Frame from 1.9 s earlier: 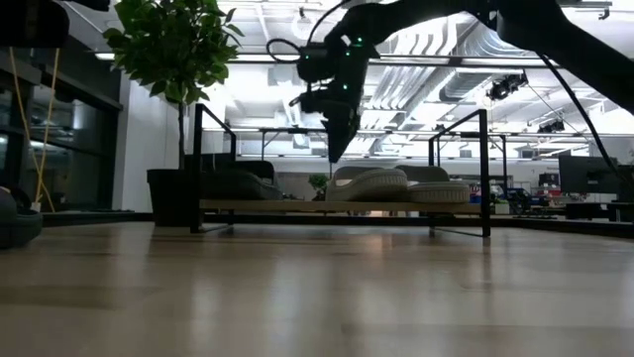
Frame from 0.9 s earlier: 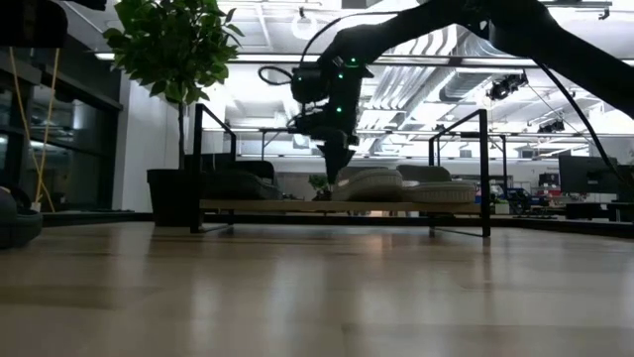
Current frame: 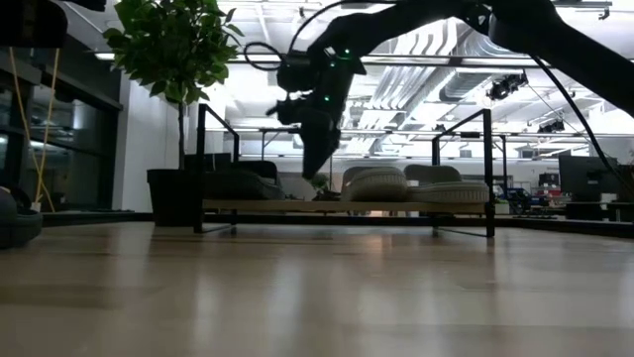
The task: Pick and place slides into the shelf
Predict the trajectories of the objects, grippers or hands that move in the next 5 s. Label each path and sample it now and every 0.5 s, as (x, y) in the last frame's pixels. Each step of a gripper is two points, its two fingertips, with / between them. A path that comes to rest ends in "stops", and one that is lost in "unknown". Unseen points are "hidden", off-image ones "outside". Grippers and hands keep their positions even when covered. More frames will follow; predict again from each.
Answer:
robot's right gripper: (305, 178)/(307, 179) (275, 167)/(279, 169) (277, 172)/(282, 175) (281, 114)/(285, 121) (286, 13)/(286, 28) (301, 5)/(306, 20) outside/(326, 12) outside/(360, 10) outside outside outside

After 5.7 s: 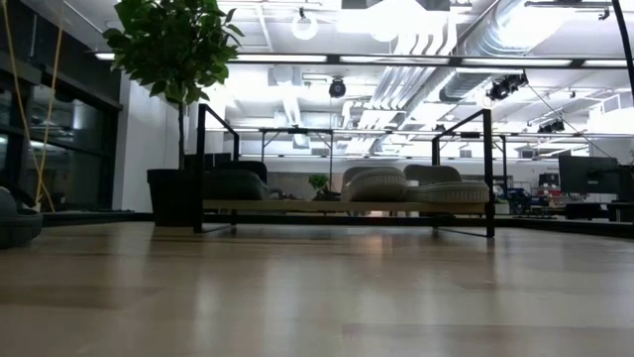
dark slide sandal: (10, 220) (10, 220) (10, 220) (10, 220) (10, 220) (10, 220) (14, 169) (19, 84) (124, 37) (249, 34) (292, 72)
robot's left gripper: outside outside outside outside outside outside outside outside outside outside (295, 50)/(295, 50)

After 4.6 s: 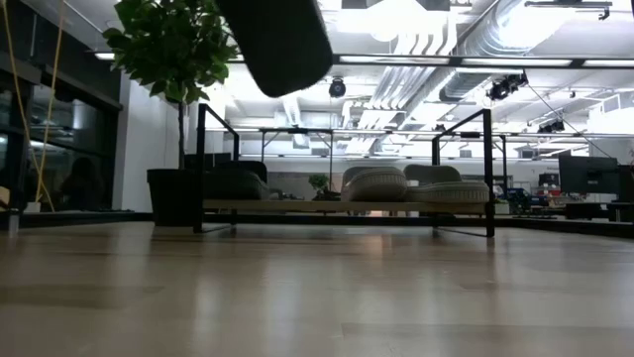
dark slide sandal: (273, 35) (296, 81) (308, 133) (308, 151) (310, 150) (310, 164) (314, 182) stops
robot's left gripper: outside (300, 62)/(300, 62) (313, 114)/(313, 114) (310, 125)/(310, 125) (312, 124)/(312, 124) (310, 128)/(310, 130) (312, 134)/(312, 137) (326, 92)/(328, 92) (346, 13)/(349, 8) outside (256, 45)/(258, 44)

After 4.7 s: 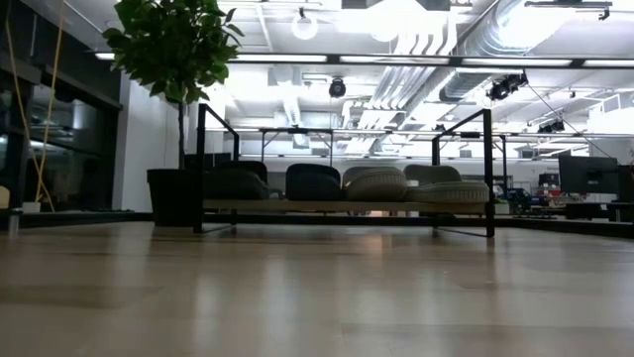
robot's left gripper: outside (260, 84)/(260, 85) (268, 112)/(267, 115) (263, 122)/(262, 124) (270, 127)/(267, 133) (266, 142)/(262, 151) (259, 147)/(255, 155) (257, 151)/(255, 157) (257, 154)/(257, 155) stops

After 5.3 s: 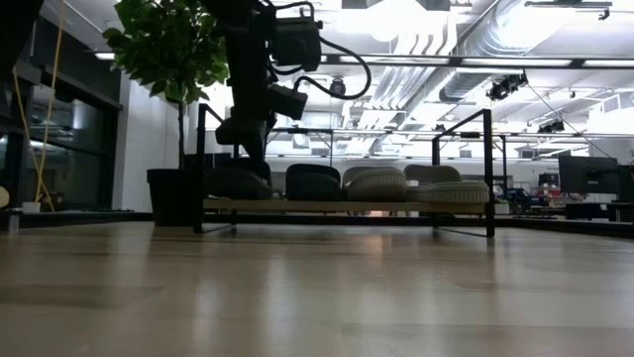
dark slide sandal: (240, 180) (249, 170) (249, 170) (249, 172) (249, 177) (250, 181) stops
robot's left gripper: (261, 152)/(261, 153) (270, 144)/(270, 144) (270, 144)/(270, 145) (268, 148)/(268, 148) (268, 154)/(268, 154) (268, 150)/(265, 156) (269, 128)/(267, 135) (293, 67)/(294, 69) outside outside outside

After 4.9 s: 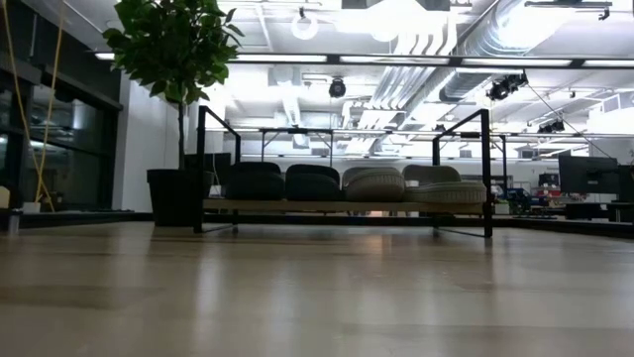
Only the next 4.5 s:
robot's right gripper: outside outside outside outside outside outside outside outside (499, 4)/(499, 4) (502, 14)/(502, 14)

